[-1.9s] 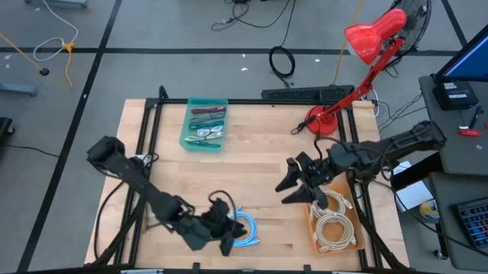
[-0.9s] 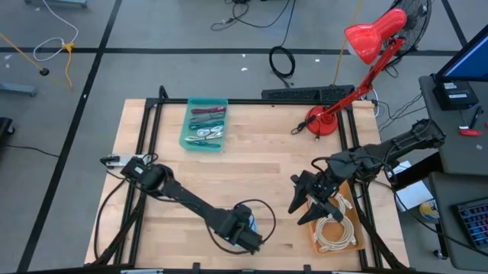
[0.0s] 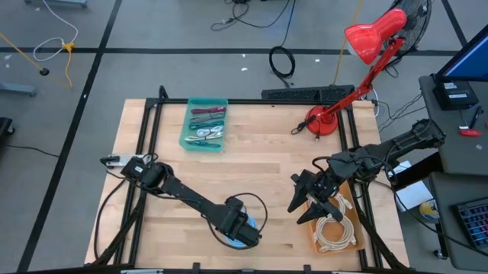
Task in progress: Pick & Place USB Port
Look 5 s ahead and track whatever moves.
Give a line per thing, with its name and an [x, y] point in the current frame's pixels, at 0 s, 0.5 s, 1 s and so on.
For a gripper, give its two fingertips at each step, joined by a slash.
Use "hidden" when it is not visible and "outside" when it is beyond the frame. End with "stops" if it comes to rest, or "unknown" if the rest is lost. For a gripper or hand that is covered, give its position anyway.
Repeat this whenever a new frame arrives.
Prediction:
coiled blue cable: [241, 228] [241, 228] [241, 228] [237, 201] [247, 178] [261, 175] [261, 181] [266, 181] [269, 180] [273, 190] [282, 209]
robot's left gripper: [220, 217]/[230, 223] [221, 216]/[231, 222] [226, 220]/[228, 222] [219, 199]/[221, 199] [235, 174]/[237, 173] [255, 170]/[257, 170] [250, 171]/[251, 172] [255, 177]/[256, 177] [260, 173]/[262, 173] [263, 181]/[265, 182] [237, 187]/[242, 193]
robot's right gripper: [297, 223]/[288, 214] [297, 223]/[288, 214] [297, 223]/[289, 214] [296, 222]/[288, 213] [290, 216]/[283, 206] [286, 210]/[280, 200] [286, 210]/[280, 199] [285, 207]/[279, 197] [281, 201]/[277, 190] [280, 197]/[280, 196] [304, 218]/[303, 217]

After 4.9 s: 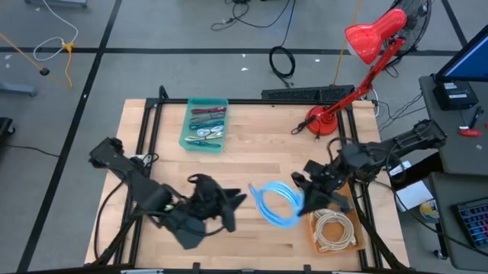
coiled blue cable: [278, 204] [300, 230] [289, 213] [279, 199] [274, 194] [269, 190] [262, 177] [257, 161] [254, 142] [255, 139] [255, 143]
robot's left gripper: [243, 190]/[248, 195] [241, 183]/[243, 191] [277, 185]/[273, 199] [263, 163]/[267, 179] [267, 162]/[269, 177] [272, 157]/[274, 171] [272, 164]/[272, 166] [241, 141]/[243, 142] [244, 130]/[246, 131] [244, 127]/[246, 128] [242, 134]/[244, 134]
robot's right gripper: [295, 213]/[294, 212] [320, 234]/[319, 234] [306, 231]/[305, 231] [286, 206]/[286, 205] [281, 197]/[281, 196] [273, 201]/[273, 201] [272, 199]/[272, 199] [269, 178]/[269, 175] [271, 163]/[273, 158] [265, 157]/[272, 146] [256, 157]/[264, 147]

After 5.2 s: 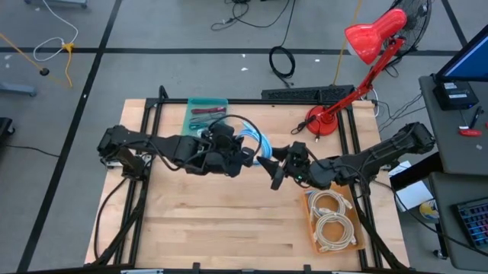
coiled blue cable: [255, 144] [267, 161] [279, 179] [300, 192] [320, 206] [322, 210] [324, 205] [328, 205] [329, 207] stops
robot's left gripper: [242, 136]/[244, 137] [245, 154]/[249, 156] [242, 170]/[246, 174] [241, 173]/[244, 177] [241, 174]/[244, 178] [241, 177]/[244, 181] stops
robot's right gripper: [257, 155]/[263, 147] [265, 153]/[265, 152] [282, 176]/[282, 176] [328, 204]/[328, 203] [328, 205]/[329, 205] [324, 209]/[325, 209] [327, 204]/[327, 204] [336, 201]/[336, 201] [338, 203]/[338, 203] [336, 206]/[338, 206] [338, 209]/[341, 208]

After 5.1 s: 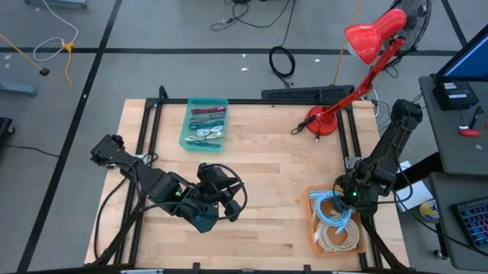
robot's left gripper: [241, 179]/[245, 184] [245, 185]/[248, 190] [245, 185]/[248, 189] [249, 181]/[253, 186] [251, 181]/[255, 186] [251, 183]/[255, 188] [252, 183]/[255, 188] [252, 184]/[255, 189] [252, 186]/[255, 191] stops
robot's right gripper: [337, 210]/[341, 209] [336, 213]/[345, 211] [339, 207]/[347, 204] [330, 200]/[337, 199] [331, 197]/[338, 196] [331, 196]/[337, 195] [332, 194]/[335, 193] stops

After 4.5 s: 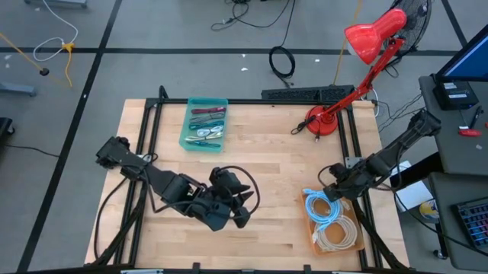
robot's left gripper: [251, 188]/[254, 192] [251, 189]/[254, 194] [251, 188]/[254, 193] [251, 188]/[254, 193] [250, 191]/[253, 196] [250, 190]/[254, 195] [250, 190]/[254, 195] [251, 191]/[254, 196] [254, 187]/[258, 191] [258, 199]/[261, 204] [258, 202]/[261, 207]
robot's right gripper: [330, 192]/[331, 192] [329, 193]/[331, 192] [326, 191]/[333, 189] [327, 189]/[332, 187] [325, 213]/[325, 212] [333, 202]/[333, 202] [321, 202]/[321, 202] [327, 229]/[327, 229] [307, 213]/[307, 213] [320, 177]/[320, 177] [330, 186]/[330, 186]

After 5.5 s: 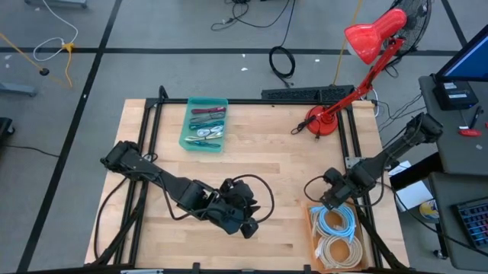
teal tray with tools: [204, 125] [204, 125] [204, 125] [204, 125] [204, 125] [199, 126] [187, 127] [180, 125] [174, 123] stops
robot's left gripper: [258, 203]/[260, 208] [258, 199]/[261, 204] [246, 167]/[250, 170] [252, 140]/[252, 140] [237, 128]/[237, 128] [222, 129]/[222, 129] [207, 132]/[207, 132] [199, 122]/[199, 122] [201, 108]/[201, 108] [225, 90]/[225, 90] [233, 125]/[233, 125]
robot's right gripper: [335, 197]/[335, 197] [328, 179]/[328, 179] [298, 181]/[298, 181] [298, 186]/[298, 186] [303, 182]/[303, 182] [304, 179]/[304, 179] [304, 179]/[304, 179] [303, 175]/[303, 175] [302, 170]/[302, 170] [302, 173]/[302, 173] [311, 181]/[311, 181]

